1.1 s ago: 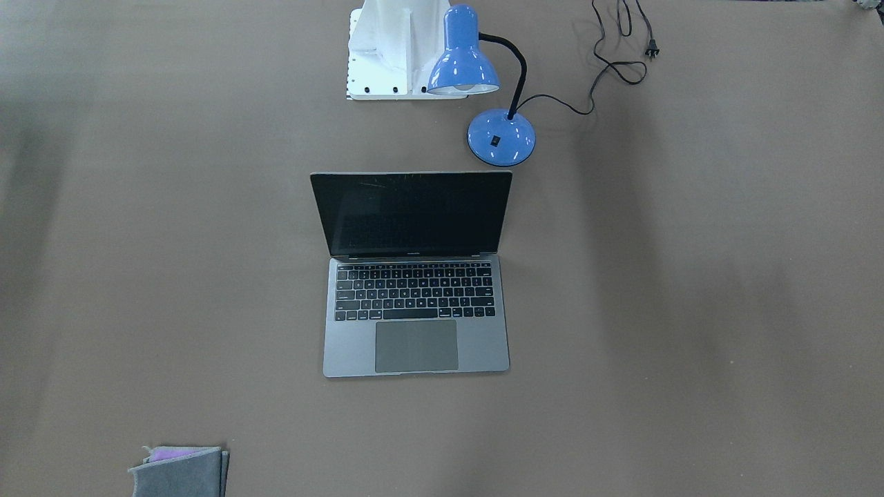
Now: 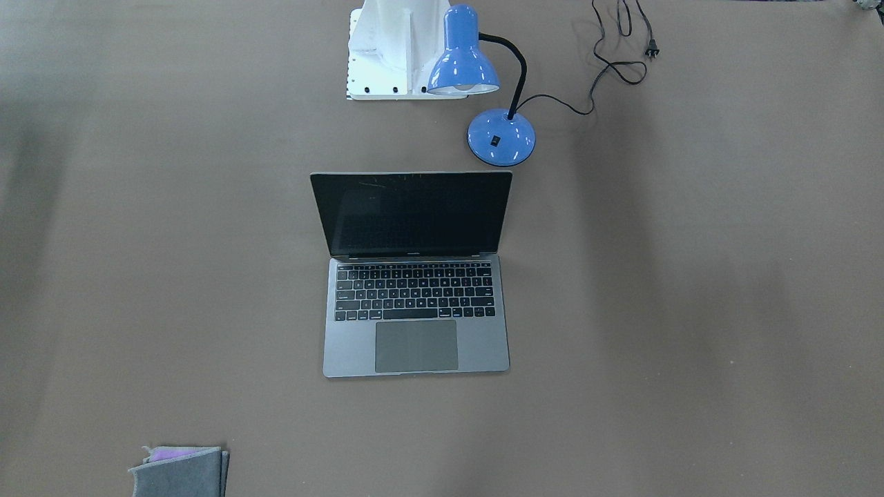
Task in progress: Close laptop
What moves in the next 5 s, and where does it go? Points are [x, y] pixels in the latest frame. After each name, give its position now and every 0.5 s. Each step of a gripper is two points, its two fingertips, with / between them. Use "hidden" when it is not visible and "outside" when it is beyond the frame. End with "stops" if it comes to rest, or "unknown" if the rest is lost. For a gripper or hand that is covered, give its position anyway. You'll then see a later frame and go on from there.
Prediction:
grey laptop: [413, 273] [413, 273] [413, 273] [413, 273] [413, 273] [413, 273] [413, 275] [413, 278] [414, 290] [416, 311] [416, 314]
left gripper: outside outside outside [71, 163]/[49, 168] [178, 154]/[163, 155] [286, 145]/[278, 142] [318, 156]/[312, 153] [323, 175]/[317, 174] [329, 215]/[323, 215] [336, 276]/[330, 276] [328, 301]/[322, 303]
right gripper: outside outside outside [753, 131]/[779, 132] [647, 134]/[664, 135] [541, 137]/[549, 137] [503, 151]/[508, 151] [488, 169]/[493, 169] [482, 205]/[488, 205] [484, 257]/[490, 257] [490, 281]/[496, 281]

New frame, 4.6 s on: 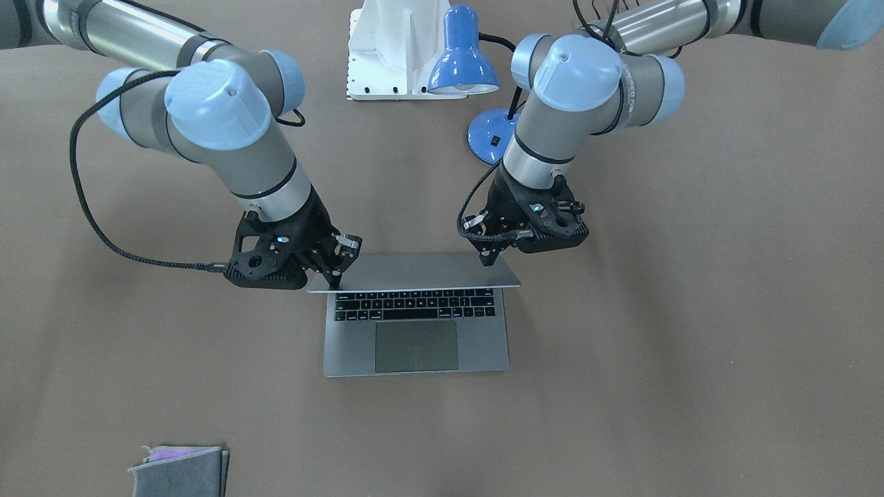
left gripper: [337, 284]/[331, 284] [327, 303]/[321, 306] [317, 322]/[310, 328] [218, 306]/[212, 313] [31, 256]/[28, 262] outside outside outside outside outside outside
right gripper: [485, 264]/[490, 264] [490, 284]/[496, 284] [496, 305]/[503, 305] [582, 271]/[589, 273] [746, 186]/[752, 191] [853, 135]/[859, 139] outside outside outside outside outside

